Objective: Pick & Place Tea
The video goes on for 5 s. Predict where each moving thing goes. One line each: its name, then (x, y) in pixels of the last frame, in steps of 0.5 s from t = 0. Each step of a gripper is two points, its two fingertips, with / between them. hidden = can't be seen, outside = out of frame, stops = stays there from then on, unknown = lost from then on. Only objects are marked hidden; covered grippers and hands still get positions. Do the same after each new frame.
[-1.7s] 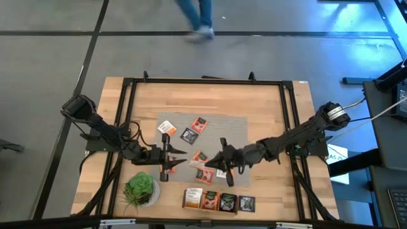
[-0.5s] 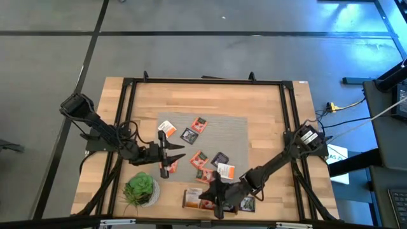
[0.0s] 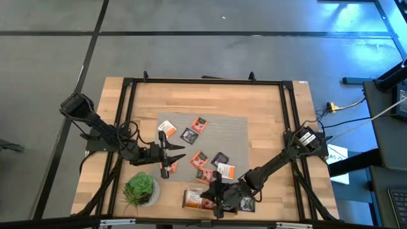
white and orange tea packet: (225, 171) (225, 171) (225, 171) (225, 171) (225, 171) (225, 171) (224, 169) (222, 159) stops
dark purple tea packet: (220, 160) (220, 160) (220, 160) (220, 160) (220, 160) (220, 160) (220, 157) (218, 149) stops
gray placemat: (200, 149) (200, 149) (200, 149) (200, 149) (200, 149) (200, 149) (200, 147) (198, 140) stops
red-orange tea packet: (199, 125) (199, 125) (199, 125) (199, 125) (199, 125) (199, 125) (198, 123) (195, 116) stops
red-orange tea packet: (199, 160) (199, 160) (199, 160) (199, 160) (199, 160) (199, 160) (199, 160) hidden (196, 151) stops
red-orange tea packet: (204, 176) (204, 176) (204, 176) (204, 176) (204, 176) (204, 176) (204, 174) (203, 166) stops
robot's left gripper: (185, 148)/(186, 155) (186, 148)/(187, 154) (203, 147)/(203, 152) (217, 151)/(216, 156) (216, 155)/(215, 160) (216, 160)/(215, 165) (216, 159)/(215, 164) (217, 157)/(216, 162) (217, 153)/(217, 158) stops
robot's right gripper: (201, 197)/(201, 196) (204, 196)/(204, 190) (226, 170)/(227, 164) (227, 158)/(228, 153) (225, 152)/(226, 147) (223, 165)/(223, 160) (224, 171)/(223, 165) (221, 158)/(222, 153) (219, 156)/(221, 151) (218, 159)/(218, 154) (224, 164)/(225, 158)

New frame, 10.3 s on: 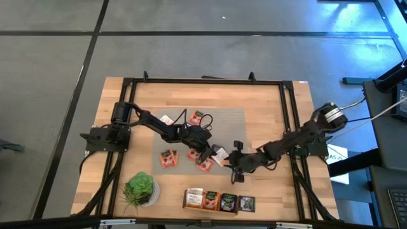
white and orange tea packet: (221, 157) (212, 162) (205, 172) (200, 186) (195, 199) stops
robot's left gripper: (217, 154)/(217, 154) (215, 154)/(215, 154) (194, 182)/(194, 182) (191, 200)/(191, 200) (190, 201)/(190, 201) (191, 198)/(191, 198) (191, 200)/(191, 201) (193, 200)/(193, 200) (193, 199)/(193, 200) (198, 188)/(197, 192) (214, 160)/(214, 164)
robot's right gripper: (224, 165)/(224, 160) (237, 155)/(238, 150) (238, 151)/(240, 145) (238, 151)/(240, 145) (238, 151)/(240, 146) (237, 151)/(239, 146) (237, 151)/(239, 145) (237, 151)/(239, 145) (237, 150)/(239, 145) (237, 151)/(239, 145) (228, 151)/(229, 145)

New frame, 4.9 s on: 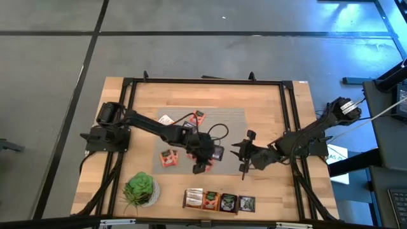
dark purple tea packet: (216, 152) (217, 152) (218, 153) (218, 153) (218, 153) (218, 153) (218, 155) (218, 155) (218, 155) (225, 155) (239, 190)
robot's left gripper: (211, 161)/(211, 165) (214, 156)/(214, 160) (212, 156)/(212, 160) (212, 156)/(212, 160) (213, 156)/(213, 160) (214, 155)/(214, 159) (213, 156)/(213, 160) (213, 156)/(213, 160) (213, 155)/(213, 159) (213, 164)/(211, 167) (224, 172)/(220, 175)
robot's right gripper: (230, 151)/(232, 145) (224, 149)/(225, 144) (222, 147)/(224, 143) (222, 150)/(224, 145) (221, 150)/(224, 144) (220, 154)/(223, 149) (221, 153)/(223, 150) (221, 151)/(222, 149) (222, 149)/(222, 149) (229, 154)/(229, 154) (244, 186)/(244, 186)

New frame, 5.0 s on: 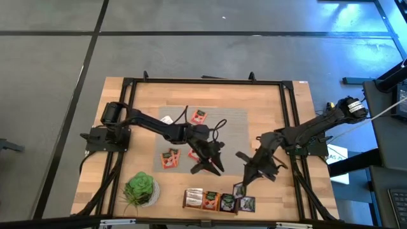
dark purple tea packet: (239, 190) (234, 192) (229, 194) (223, 197) (221, 195) (218, 193) (218, 192) (228, 164) (227, 148) stops
robot's left gripper: (224, 172)/(220, 175) (226, 175)/(223, 179) (224, 180)/(221, 184) (221, 186)/(218, 189) (219, 189)/(216, 192) (216, 192)/(215, 193) (216, 191)/(216, 191) (224, 168)/(224, 168) (226, 150)/(226, 150) (221, 148)/(221, 148) (221, 148)/(221, 148)
robot's right gripper: (244, 186)/(244, 186) (246, 187)/(246, 187) (230, 191)/(230, 191) (228, 193)/(228, 193) (223, 191)/(223, 191) (222, 190)/(222, 190) (224, 193)/(220, 192) (237, 171)/(230, 164) (237, 158)/(235, 150) (221, 155)/(220, 146) (225, 152)/(225, 146)

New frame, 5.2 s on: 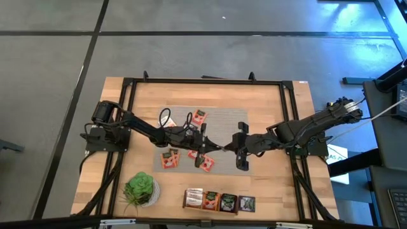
dark purple tea packet: (224, 149) (226, 167) (229, 184) (230, 201) (228, 202) (228, 203) (229, 204) (229, 204) (230, 204) (225, 200) (225, 200)
dark purple tea packet: (247, 204) (247, 204) (247, 204) (247, 204) (247, 204) (247, 204) (247, 204) (247, 204) (249, 201) (237, 179) (231, 163)
red-orange tea packet: (199, 117) (199, 117) (199, 117) (199, 117) (199, 117) (199, 117) (199, 117) (199, 117) (199, 117) (197, 115) (193, 111)
robot's left gripper: (221, 148)/(221, 148) (219, 149)/(218, 154) (211, 145)/(210, 150) (210, 142)/(210, 148) (209, 143)/(209, 148) (209, 143)/(209, 148) (209, 144)/(209, 149) (209, 143)/(209, 148) (210, 141)/(210, 146) (219, 153)/(218, 158) (222, 161)/(221, 166)
robot's right gripper: (225, 149)/(225, 148) (229, 152)/(229, 152) (233, 192)/(233, 192) (230, 202)/(230, 202) (230, 203)/(230, 202) (230, 203)/(230, 202) (245, 204)/(244, 199) (249, 204)/(247, 198) (251, 200)/(250, 195) (239, 178)/(239, 173) (232, 165)/(234, 160)

